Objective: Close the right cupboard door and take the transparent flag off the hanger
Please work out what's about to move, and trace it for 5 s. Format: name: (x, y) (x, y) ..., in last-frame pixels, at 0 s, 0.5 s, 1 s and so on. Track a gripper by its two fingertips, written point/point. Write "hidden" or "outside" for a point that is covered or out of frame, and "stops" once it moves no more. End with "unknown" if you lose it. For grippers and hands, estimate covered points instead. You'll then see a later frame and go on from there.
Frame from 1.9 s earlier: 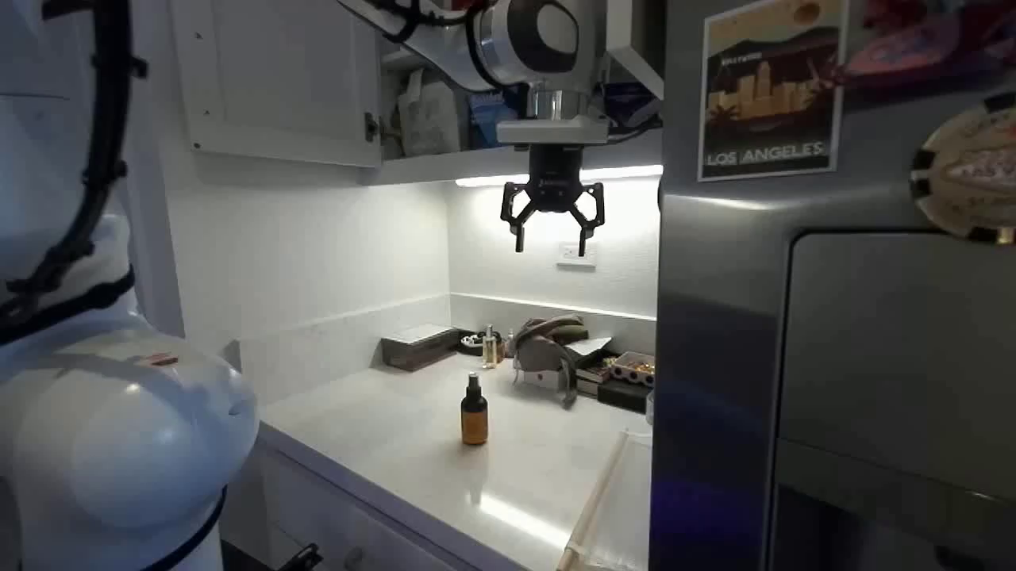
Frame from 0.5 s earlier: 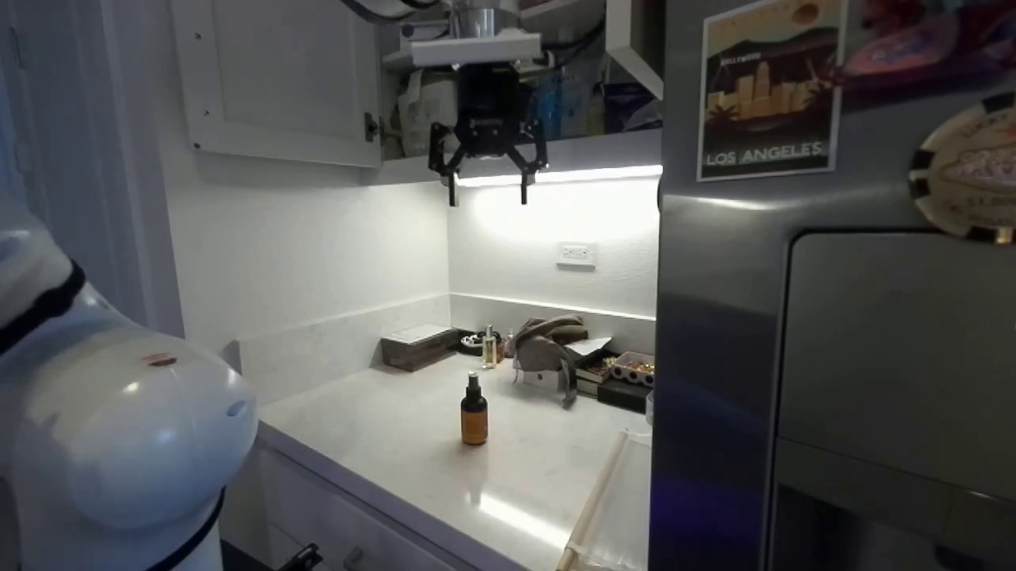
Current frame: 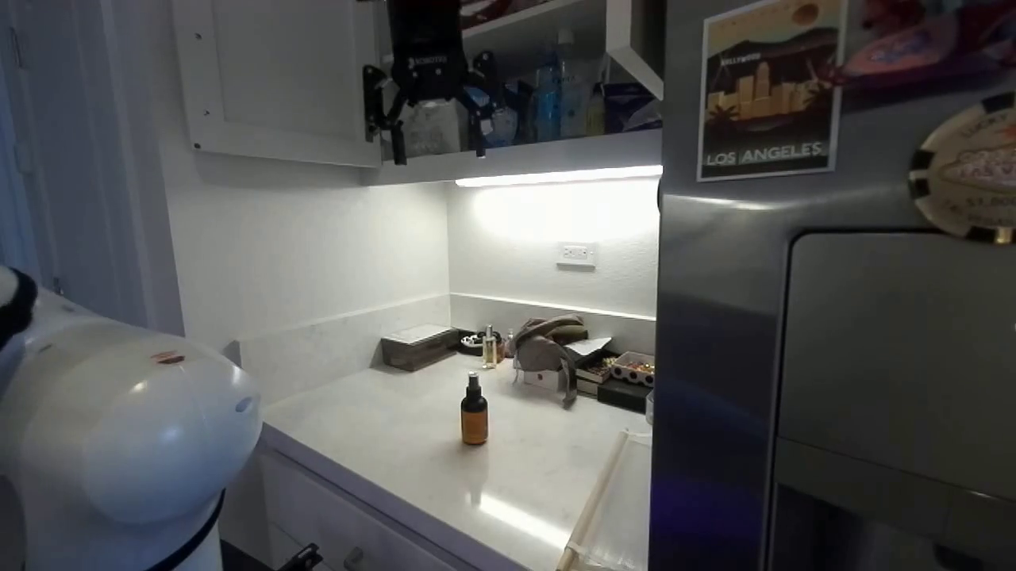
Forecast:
gripper: (478, 158)/(404, 165) (464, 100)/(384, 118) (469, 36)/(385, 67) outside outside outside outside outside outside outside outside

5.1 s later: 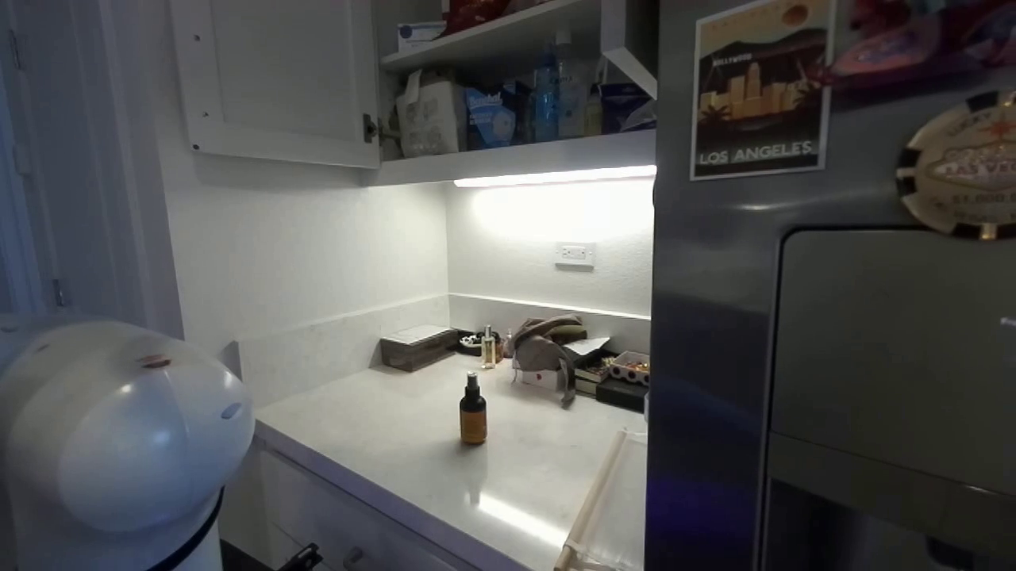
white cupboard door: (633, 38) (620, 41) (608, 45) (594, 50) (572, 55) (555, 62) (562, 67) (566, 69) (569, 70) stops
gripper: outside outside outside outside outside (451, 70)/(385, 68) (470, 132)/(414, 131) (489, 126)/(467, 127) (504, 123)/(504, 123) (519, 109)/(518, 109) (538, 102)/(537, 102)

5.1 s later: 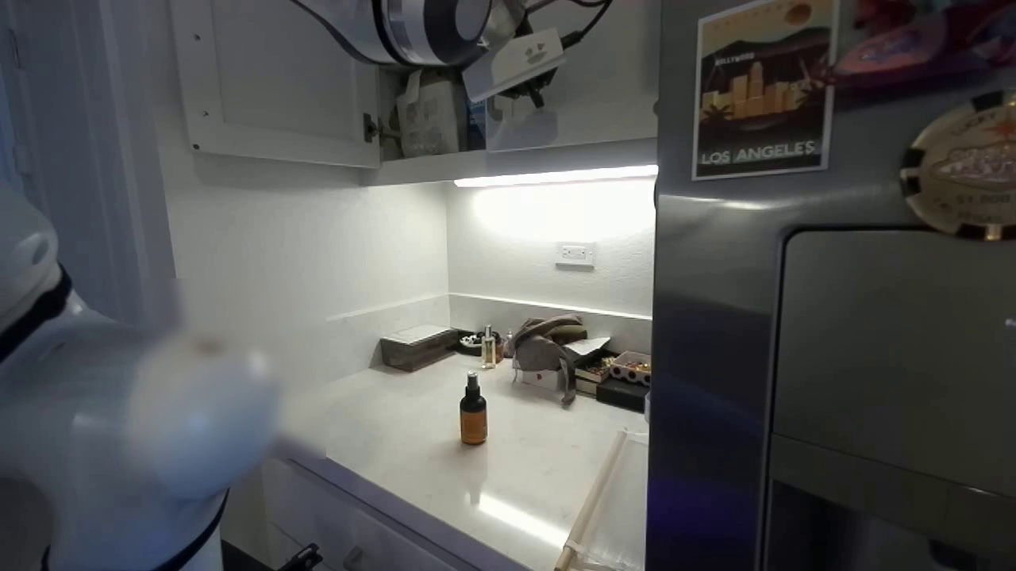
gripper: (540, 103)/(540, 103) (548, 112)/(547, 112) (550, 117)/(550, 118) (535, 113)/(534, 113) (528, 94)/(527, 94) (531, 69)/(531, 69) (555, 24)/(531, 46) outside/(532, 20) outside/(528, 7) outside outside

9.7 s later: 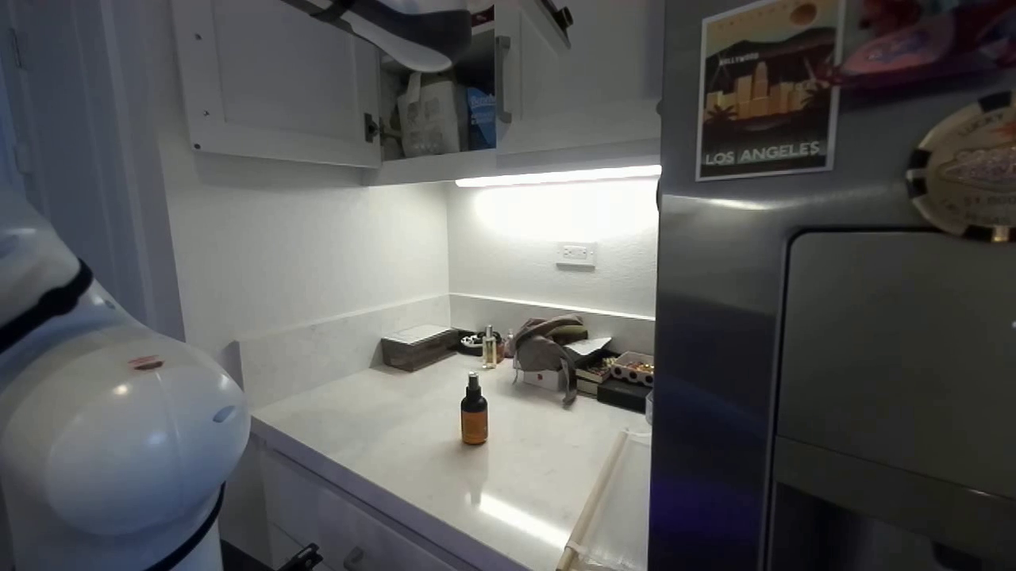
transparent mesh flag with wooden rods: (692, 358) (692, 358) (692, 358) (691, 352) (686, 338) (681, 322) (675, 307) (660, 299) (643, 303) (625, 314) (599, 324)

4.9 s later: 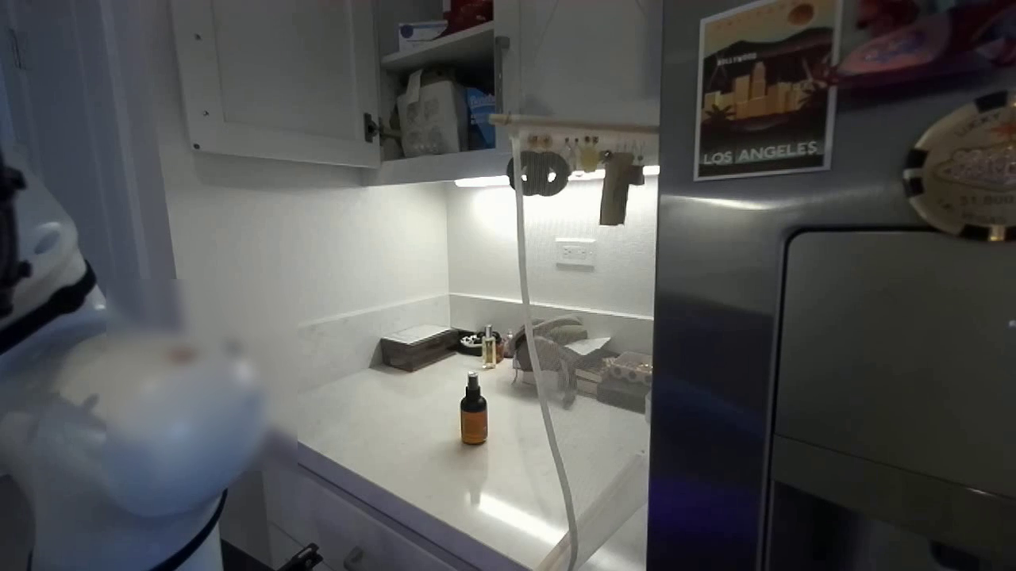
transparent mesh flag with wooden rods: (610, 325) (571, 322) (525, 317) (443, 305) (436, 309) (426, 314) (414, 313) (401, 312) (383, 308) (355, 297) (348, 290)
gripper: outside outside outside outside outside outside (346, 12)/(345, 12) (337, 12)/(336, 12) outside outside outside

